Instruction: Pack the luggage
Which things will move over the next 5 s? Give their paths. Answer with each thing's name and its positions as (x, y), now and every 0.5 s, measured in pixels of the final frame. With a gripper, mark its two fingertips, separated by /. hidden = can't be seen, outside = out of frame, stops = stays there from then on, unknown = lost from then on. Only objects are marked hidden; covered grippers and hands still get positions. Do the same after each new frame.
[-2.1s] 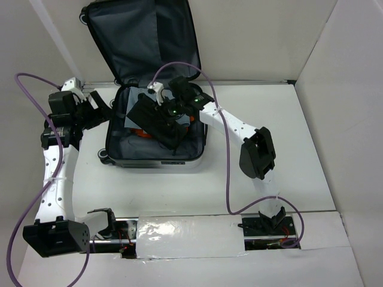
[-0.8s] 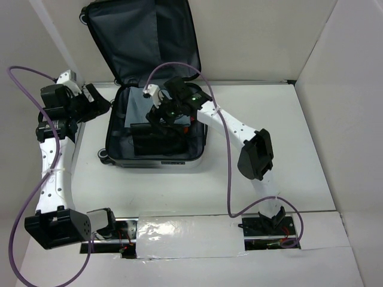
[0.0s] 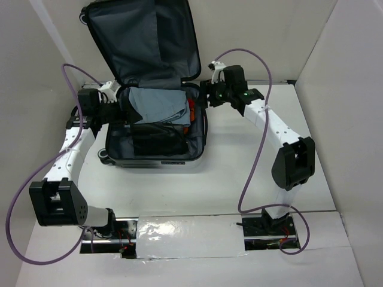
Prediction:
space-themed hard-shell suitcase: (151, 94) (151, 94) (151, 94) (151, 94) (152, 95) (153, 96) (156, 107) (158, 117) stops
robot's left gripper: (128, 118)/(141, 117) (85, 65)/(102, 63) (88, 55)/(102, 54) (96, 45)/(109, 45) (102, 41)/(102, 41) (100, 48)/(100, 48) (96, 85)/(110, 89) (88, 117)/(112, 125) (97, 145)/(110, 137) (94, 152)/(107, 141) (94, 150)/(108, 139)
robot's right gripper: (196, 102)/(208, 99) (204, 82)/(220, 79) (215, 90)/(230, 89) (216, 95)/(229, 95) (217, 94)/(229, 93) (220, 95)/(232, 95) (223, 95)/(237, 97) (222, 86)/(235, 89) (219, 71)/(231, 74) (216, 108)/(226, 112) (205, 114)/(214, 116)

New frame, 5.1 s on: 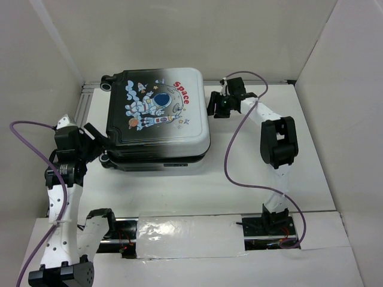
space-themed hard-shell suitcase: (158, 120) (158, 120) (164, 119) (172, 119) (176, 119) (177, 111) (176, 107) (176, 105) (176, 105) (168, 106) (159, 108)
robot's left gripper: (94, 150)/(108, 139) (93, 150)/(107, 139) (98, 154)/(111, 143) (108, 158)/(120, 148) (112, 144)/(122, 136) (118, 98)/(126, 92) (96, 77)/(111, 69) (88, 126)/(104, 116) (102, 134)/(116, 125) (110, 107)/(125, 102) (109, 86)/(124, 84)
robot's right gripper: (205, 115)/(214, 117) (203, 120)/(207, 121) (208, 121)/(210, 122) (222, 131)/(223, 132) (223, 148)/(224, 149) (167, 163)/(179, 163) (167, 127)/(187, 123) (239, 87)/(257, 92) (225, 108)/(240, 111) (215, 112)/(230, 115) (200, 142)/(216, 144)

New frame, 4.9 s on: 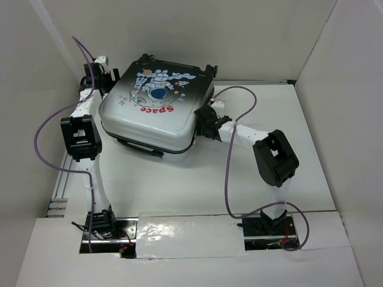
space-themed hard-shell suitcase: (158, 108) (163, 109) (165, 111) (166, 111) (166, 111) (165, 111) (167, 111) (171, 112) (173, 114) stops
robot's left gripper: (108, 87)/(124, 86) (113, 75)/(129, 73) (60, 60)/(78, 53) (78, 130)/(92, 117) (90, 152)/(100, 136) (94, 153)/(105, 138) (102, 147)/(113, 135) (107, 115)/(120, 108) (116, 100)/(130, 95) (113, 104)/(127, 99) (107, 105)/(122, 100)
robot's right gripper: (203, 131)/(219, 133) (201, 157)/(219, 154) (218, 82)/(239, 85) (233, 68)/(249, 72) (222, 86)/(234, 91) (206, 98)/(215, 100) (208, 109)/(214, 109) (214, 133)/(222, 133) (215, 147)/(229, 149) (240, 116)/(256, 123) (229, 105)/(244, 111)

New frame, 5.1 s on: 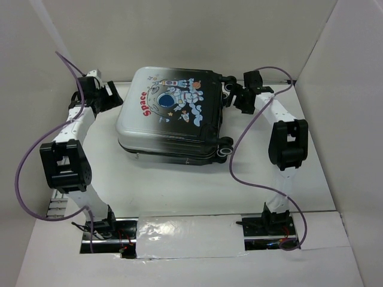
space-themed hard-shell suitcase: (173, 115) (174, 113) (179, 113) (182, 113) (179, 114) (179, 114) (179, 114) (179, 114) (179, 113) (178, 112) (181, 115)
robot's left gripper: (106, 107)/(121, 101) (112, 114)/(127, 108) (115, 104)/(131, 101) (115, 98)/(131, 94) (142, 81)/(158, 79) (116, 83)/(132, 77) (125, 93)/(138, 87) (128, 90)/(140, 84) (127, 86)/(139, 81) (124, 80)/(137, 76) (141, 82)/(152, 78)
robot's right gripper: (227, 106)/(242, 111) (220, 90)/(234, 95) (222, 81)/(236, 86) (222, 78)/(235, 82) (199, 67)/(213, 70) (207, 64)/(221, 69) (202, 68)/(215, 73) (202, 69)/(211, 73) (202, 70)/(211, 72) (202, 63)/(211, 65) (181, 69)/(189, 69)

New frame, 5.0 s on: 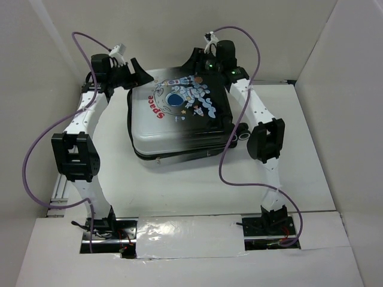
robot's left gripper: (141, 82)/(152, 78) (127, 83)/(140, 78) (125, 91)/(137, 85) (125, 94)/(137, 89) (131, 91)/(141, 86) (130, 89)/(140, 84) (125, 86)/(136, 81) (125, 90)/(136, 85) (125, 89)/(137, 84) (122, 88)/(134, 83) (86, 80)/(105, 79)
robot's right gripper: (181, 69)/(189, 69) (213, 56)/(224, 60) (230, 77)/(242, 84) (224, 75)/(233, 85) (213, 73)/(219, 81) (210, 63)/(216, 71) (207, 58)/(213, 65) (204, 63)/(211, 70) (207, 67)/(215, 75) (225, 72)/(235, 79) (237, 64)/(252, 68)

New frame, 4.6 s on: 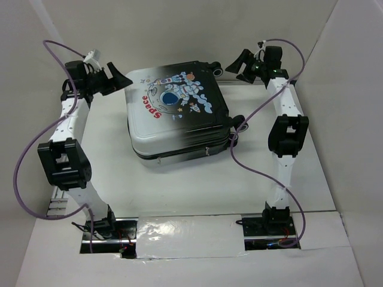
robot's left gripper: (119, 86)/(131, 81) (91, 90)/(109, 89) (127, 151)/(140, 153) (137, 163)/(148, 160) (150, 167)/(161, 164) (141, 157)/(152, 154) (137, 150)/(147, 148) (140, 148)/(153, 150) (145, 160)/(159, 161) (146, 154)/(161, 154) (152, 153)/(163, 153)
robot's right gripper: (226, 69)/(236, 77) (238, 72)/(253, 75) (212, 148)/(226, 144) (201, 165)/(216, 161) (203, 162)/(219, 160) (207, 157)/(222, 157) (207, 153)/(221, 152) (202, 150)/(215, 149) stops

